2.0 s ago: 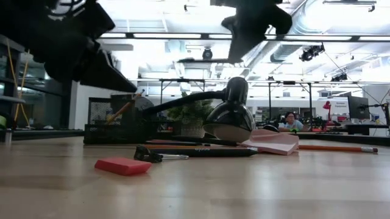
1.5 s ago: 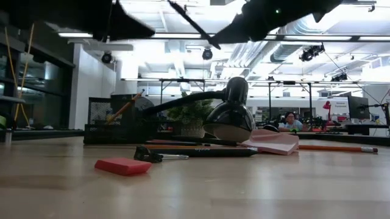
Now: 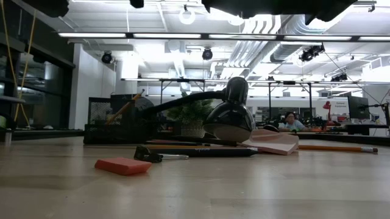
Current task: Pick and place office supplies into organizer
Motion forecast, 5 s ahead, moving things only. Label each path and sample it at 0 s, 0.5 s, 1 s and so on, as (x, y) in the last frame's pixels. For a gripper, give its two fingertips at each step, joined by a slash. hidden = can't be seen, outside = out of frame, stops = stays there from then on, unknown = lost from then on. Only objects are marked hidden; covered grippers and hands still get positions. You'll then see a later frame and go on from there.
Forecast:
black pen: hidden hidden hidden hidden hidden (193, 7) (173, 37) (141, 51) (121, 68) (112, 82) (109, 87)
robot's left gripper: outside outside outside outside outside outside (181, 36)/(181, 36) (145, 48)/(146, 48) (126, 58)/(127, 58) (118, 73)/(119, 73) (115, 80)/(116, 80)
robot's right gripper: (201, 0)/(201, 0) (201, 0)/(201, 1) (201, 1)/(201, 1) (201, 2)/(201, 2) (201, 2)/(201, 3) (202, 12)/(202, 12) (209, 27)/(208, 27) stops

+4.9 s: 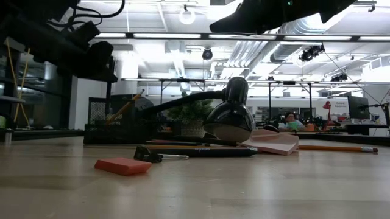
black pen: (109, 87) (109, 87) (110, 95) (116, 111) (117, 114) stops
robot's left gripper: (115, 80)/(116, 80) (115, 81)/(116, 81) (115, 81)/(117, 81) (111, 79)/(118, 79) (130, 54)/(134, 51) (143, 58)/(142, 52) (154, 63)/(153, 57) (155, 60)/(154, 53) stops
robot's right gripper: (209, 28)/(208, 29) (209, 28)/(208, 29) (209, 27)/(208, 29) (209, 29)/(209, 30) (214, 43)/(213, 44) (242, 89)/(240, 89) (293, 108)/(291, 108) (339, 128)/(336, 129) (363, 141)/(360, 142) (364, 142)/(361, 143) (368, 142)/(365, 143)

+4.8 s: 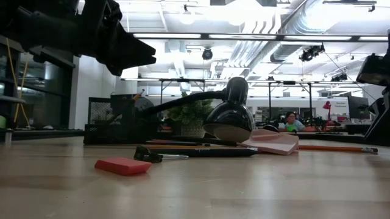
orange pencil: (326, 148) (326, 148) (326, 148) (326, 146) (319, 134) (300, 100) (270, 58) (241, 81) (234, 127) (236, 141) (236, 141)
robot's left gripper: (155, 60)/(155, 53) (155, 60)/(155, 53) (155, 60)/(155, 53) (156, 57)/(156, 50) (156, 57)/(156, 50) (156, 57)/(155, 50) (158, 43)/(158, 36) (158, 23)/(157, 14) (159, 25)/(157, 16) (159, 37)/(157, 30) (157, 53)/(155, 47)
robot's right gripper: (369, 142)/(366, 143) (371, 146)/(367, 147) (373, 155)/(371, 155) (373, 152)/(373, 152) (361, 128)/(361, 128) (345, 94)/(345, 94) (311, 45)/(311, 45) (273, 6)/(273, 6) (251, 1)/(251, 1) (241, 64)/(241, 64) (221, 98)/(225, 101)

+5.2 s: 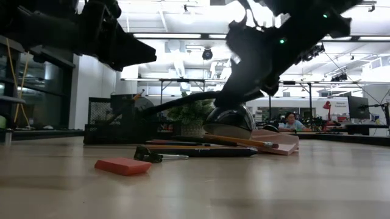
orange pencil: (236, 141) (236, 141) (236, 141) (236, 141) (236, 141) (237, 141) (241, 139) (240, 109) (226, 72) (208, 36) (190, 1)
robot's left gripper: (156, 58)/(155, 53) (156, 58)/(155, 53) (156, 58)/(155, 53) (156, 57)/(155, 52) (156, 57)/(155, 52) (156, 57)/(155, 52) (156, 57)/(155, 52) (156, 57)/(155, 52) (158, 39)/(157, 32) outside outside
robot's right gripper: (215, 107)/(220, 108) (219, 123)/(226, 123) (226, 136)/(234, 136) (228, 140)/(237, 140) (227, 141)/(235, 141) (230, 145)/(235, 145) (230, 148)/(231, 148) (233, 118)/(233, 118) (213, 56)/(214, 56) (181, 5)/(182, 5) outside

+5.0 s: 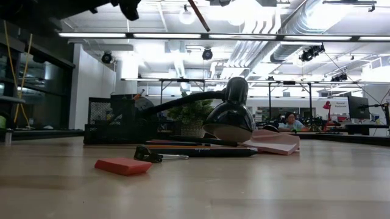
orange pencil: (190, 1) (190, 0) (190, 0) (190, 0) (189, 2) (183, 17) (168, 44) (148, 54) (128, 63) (118, 73) (115, 84)
robot's left gripper: outside outside outside outside outside outside (170, 27)/(170, 27) (141, 34)/(141, 34) (128, 46)/(129, 46) (119, 61)/(120, 61) (120, 74)/(120, 74)
robot's right gripper: outside outside outside outside outside outside (207, 36)/(212, 35) (223, 69)/(228, 68) (221, 69)/(226, 68) stops

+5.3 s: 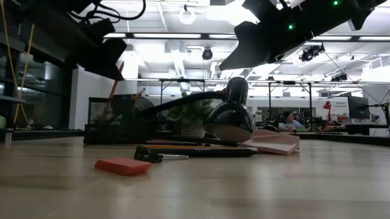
orange pencil: (113, 91) (126, 104) stops
pink sticky note pad: (271, 142) (271, 142) (271, 142) (271, 142) (271, 142) (270, 142) (268, 143) (262, 136) (234, 110) (193, 75) (181, 89)
robot's left gripper: (121, 78)/(121, 78) (119, 77)/(127, 77) (144, 52)/(149, 49) (161, 62)/(161, 55) (172, 76)/(172, 70) (173, 75)/(173, 69) (173, 74)/(173, 69) (173, 75)/(172, 70) (168, 82)/(166, 77) (153, 87)/(142, 79) (145, 82)/(135, 75)
robot's right gripper: (220, 68)/(225, 67) (220, 68)/(225, 67) (218, 70)/(222, 69) (234, 94)/(232, 96) (270, 130)/(270, 127) (275, 138)/(275, 136) (275, 146)/(275, 146) (266, 132)/(266, 132) (247, 89)/(247, 89) (198, 65)/(198, 65) (176, 84)/(176, 84)

